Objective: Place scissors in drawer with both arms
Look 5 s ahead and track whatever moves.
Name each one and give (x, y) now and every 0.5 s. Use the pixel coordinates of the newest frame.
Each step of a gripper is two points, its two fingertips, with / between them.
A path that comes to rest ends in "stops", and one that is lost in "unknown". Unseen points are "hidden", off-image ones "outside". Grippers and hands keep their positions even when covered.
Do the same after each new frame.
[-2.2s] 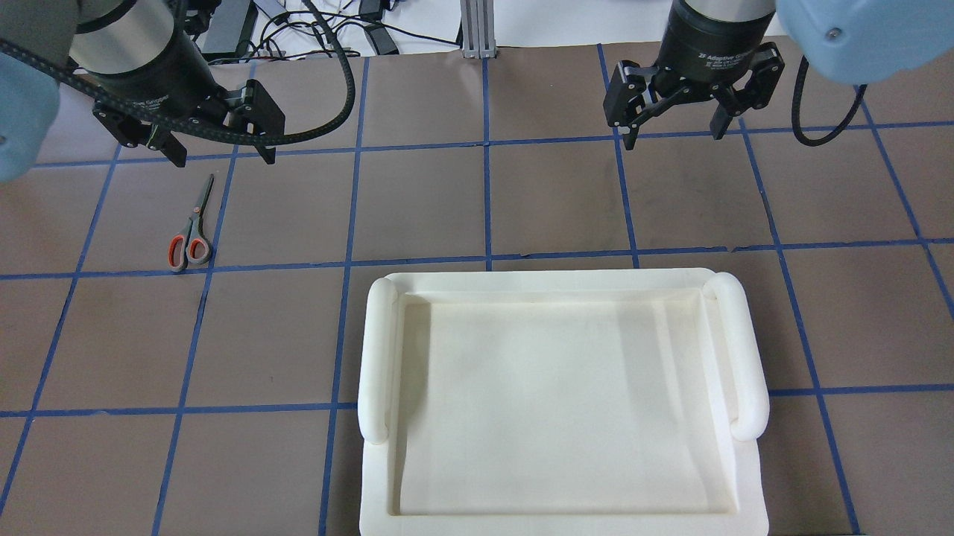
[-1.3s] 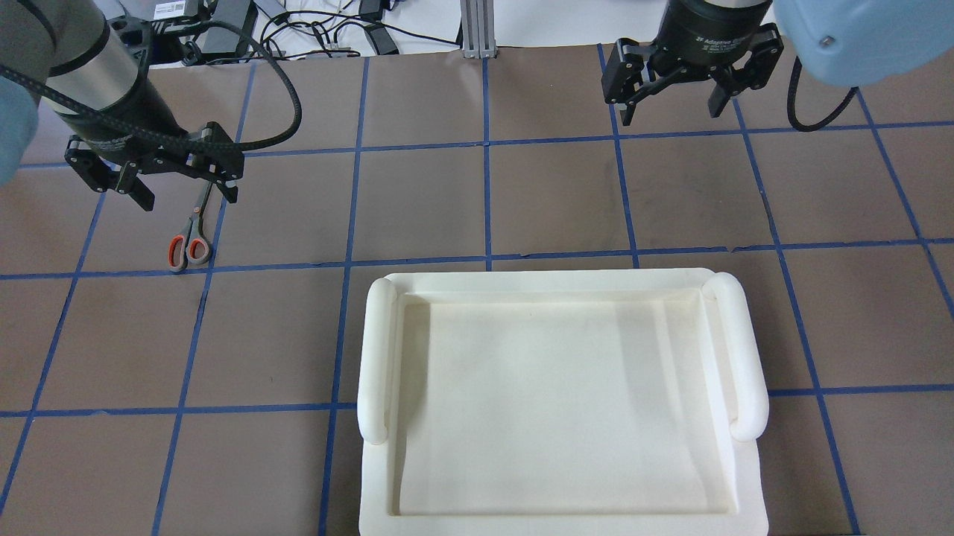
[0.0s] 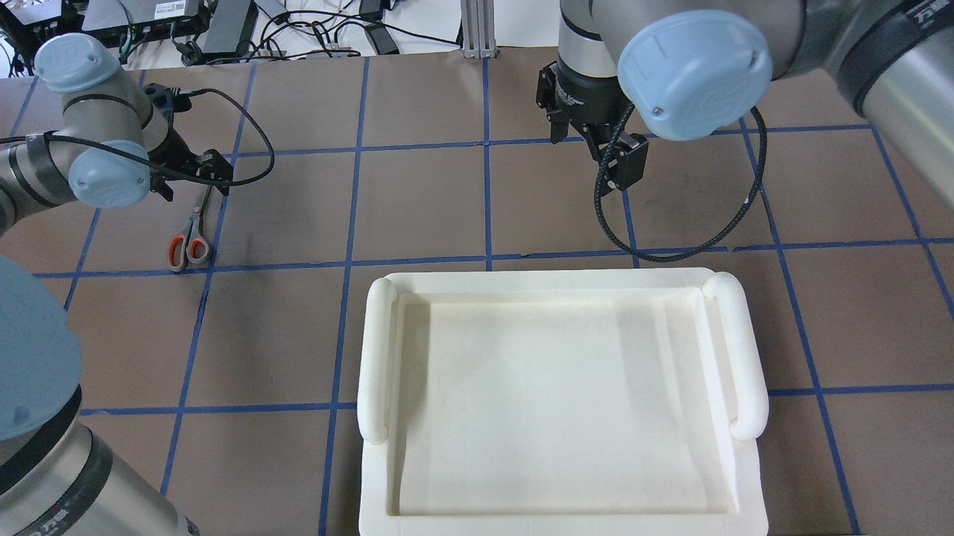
scissors with orange-grey handles: (192, 229) (192, 229) (192, 229) (192, 229) (192, 229) (192, 229) (187, 220) (181, 196) (175, 173) (189, 161) (239, 168)
robot's left gripper: (174, 197)/(225, 192) (177, 208)/(224, 205) (182, 224)/(228, 221) (174, 226)/(219, 223) (185, 225)/(208, 224) (189, 225)/(204, 224) (183, 215)/(199, 215) (155, 192)/(173, 191) (141, 158)/(163, 158) (203, 151)/(228, 150) (262, 160)/(287, 158)
robot's right gripper: (562, 143)/(606, 190) (527, 193)/(553, 242) (521, 217)/(543, 263) (517, 231)/(534, 276) (520, 244)/(537, 287) (520, 249)/(537, 291) (520, 251)/(537, 293) (521, 255)/(538, 296) (522, 262)/(539, 303) (520, 260)/(539, 300) (511, 236)/(535, 277)

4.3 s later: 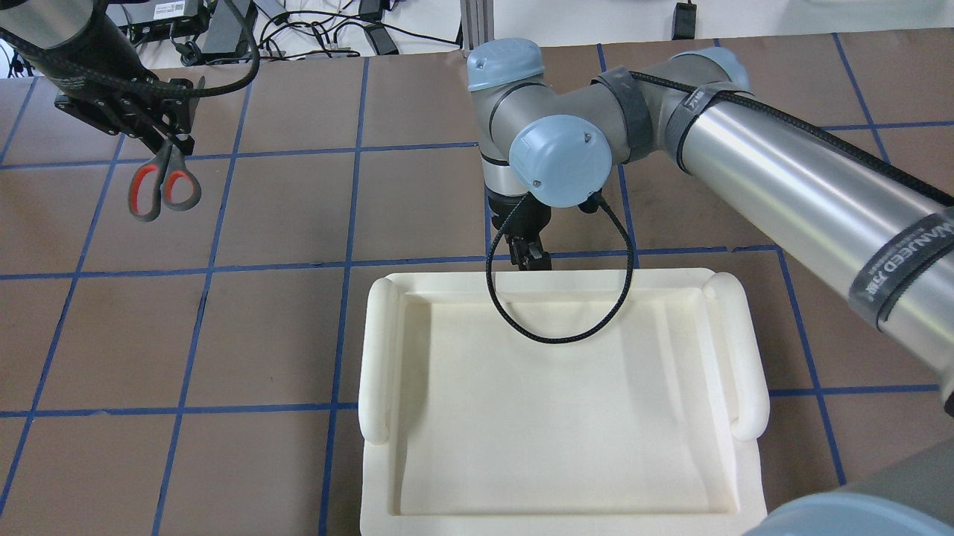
scissors with orange-grey handles: (171, 158) (221, 165) (268, 173) stops
wooden drawer with white handle: hidden hidden (532, 339) (530, 326) (529, 310) (530, 298) (534, 287) (534, 277) (533, 270) (532, 265) (532, 262)
robot's left gripper: (167, 151)/(191, 150) (255, 156)/(280, 155) (263, 163)/(289, 162) stops
robot's right gripper: (522, 264)/(540, 304) (515, 244)/(537, 285) (509, 228)/(534, 269) (507, 214)/(533, 254) (503, 201)/(529, 240) (504, 189)/(531, 227) (508, 181)/(536, 218) (508, 169)/(535, 206) (505, 162)/(534, 199) (501, 157)/(531, 193) (502, 151)/(532, 187)

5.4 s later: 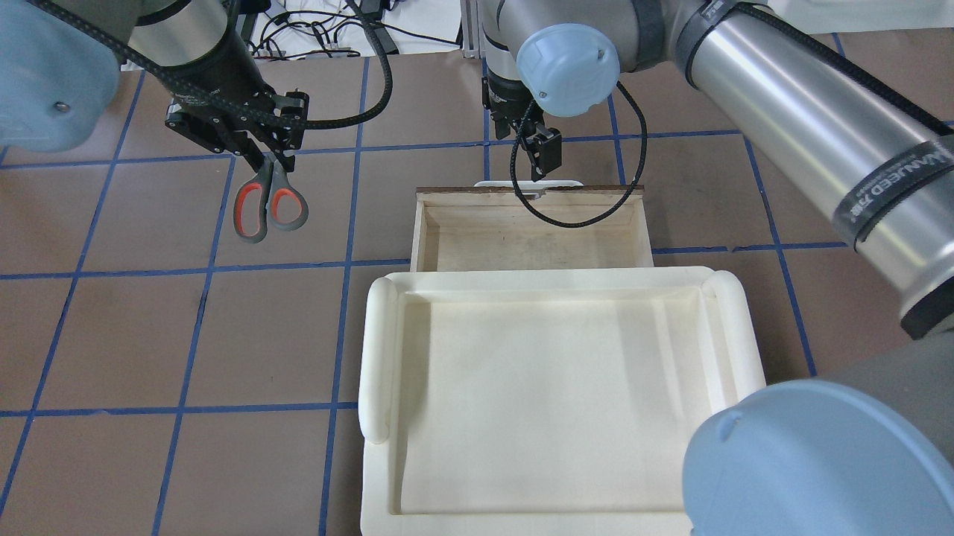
scissors with orange-grey handles: (271, 177) (273, 181) (279, 187) (296, 196) (323, 200) (380, 201) (437, 202) (487, 226) (514, 249) (527, 264) (532, 268)
robot's left gripper: (265, 168)/(290, 166) (266, 170)/(291, 169) (280, 174)/(303, 181) (306, 184)/(320, 200) (332, 186)/(337, 206) (361, 178)/(362, 198) (441, 190)/(441, 210) (500, 217)/(500, 236) (522, 238)/(522, 256) (535, 261)/(535, 278) (541, 263)/(542, 284)
robot's right gripper: (507, 138)/(540, 176) (538, 99)/(591, 134) (600, 72)/(673, 89) (635, 76)/(717, 78) (632, 110)/(711, 101) (635, 110)/(712, 105) (639, 110)/(717, 105) (644, 106)/(723, 101) (670, 105)/(749, 97) stops

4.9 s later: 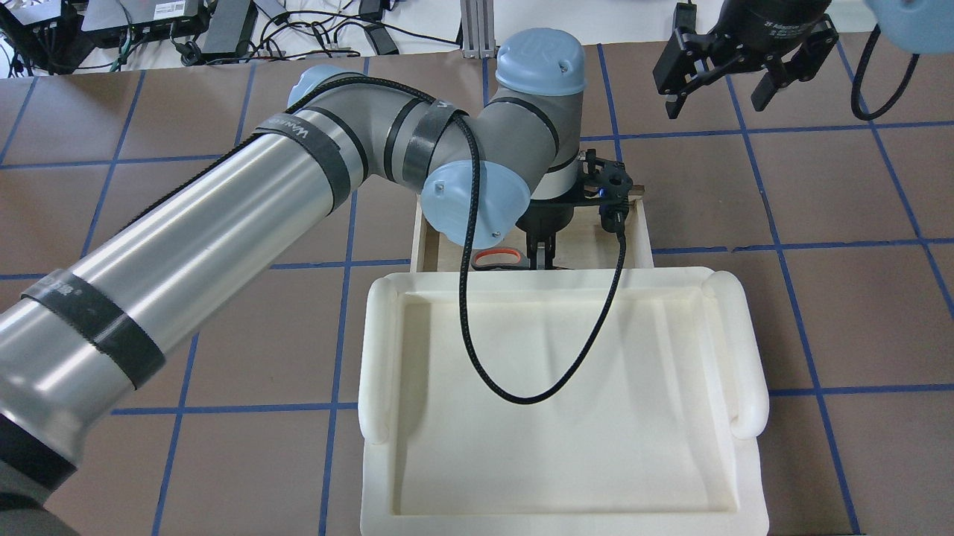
robot's left gripper: (541, 264)/(541, 282) (542, 244)/(543, 293) (525, 206)/(533, 262) (462, 177)/(490, 236) (360, 139)/(428, 171) (230, 105)/(312, 103) (200, 136)/(282, 122) (208, 153)/(289, 137) stops
robot's right gripper: (674, 111)/(753, 104) (674, 111)/(753, 104) (673, 111)/(752, 104) (669, 111)/(749, 104) (655, 117)/(736, 111) (654, 121)/(736, 114) stops

